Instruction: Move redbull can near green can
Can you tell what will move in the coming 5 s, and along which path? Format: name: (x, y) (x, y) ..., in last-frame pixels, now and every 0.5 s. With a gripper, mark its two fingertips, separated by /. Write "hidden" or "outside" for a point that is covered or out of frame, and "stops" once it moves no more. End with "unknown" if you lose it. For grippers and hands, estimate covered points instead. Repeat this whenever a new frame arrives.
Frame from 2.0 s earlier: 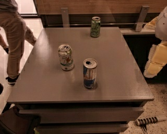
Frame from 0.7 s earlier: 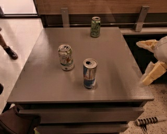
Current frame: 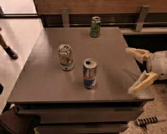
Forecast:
robot gripper: (130, 91)/(126, 50) (120, 87)/(121, 48) (104, 81)/(114, 47) (97, 83)/(111, 51) (95, 88)/(112, 55) (92, 88)/(109, 50) (87, 87)/(102, 48) (83, 84)/(95, 51) (81, 74)/(88, 55) (81, 73)/(88, 56) (81, 72)/(87, 57)

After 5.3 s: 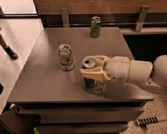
redbull can: (89, 72) (94, 62) (101, 45) (106, 31) (109, 26) (111, 25) (108, 25) (106, 29) (106, 31) stops
robot gripper: (81, 71)/(86, 58) (85, 60)/(90, 47) (93, 42)/(99, 30) (99, 27)/(105, 17) (103, 21)/(108, 13) (105, 20)/(110, 13) (102, 20)/(107, 14) (101, 23)/(105, 18) (101, 25)/(105, 20) stops

